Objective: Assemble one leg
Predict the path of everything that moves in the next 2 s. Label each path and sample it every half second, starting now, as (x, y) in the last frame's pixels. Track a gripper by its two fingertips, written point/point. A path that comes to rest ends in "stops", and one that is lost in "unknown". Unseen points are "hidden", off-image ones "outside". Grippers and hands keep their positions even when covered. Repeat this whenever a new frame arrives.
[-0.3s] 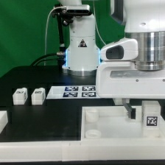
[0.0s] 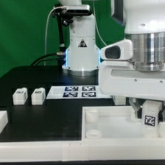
white square tabletop: (123, 123) (123, 123) (123, 120) (120, 123) (120, 123)
robot gripper: (140, 117)/(160, 120) (143, 115)/(156, 124) (149, 115)/(151, 124) (150, 114)/(148, 125) (148, 112)/(150, 126)

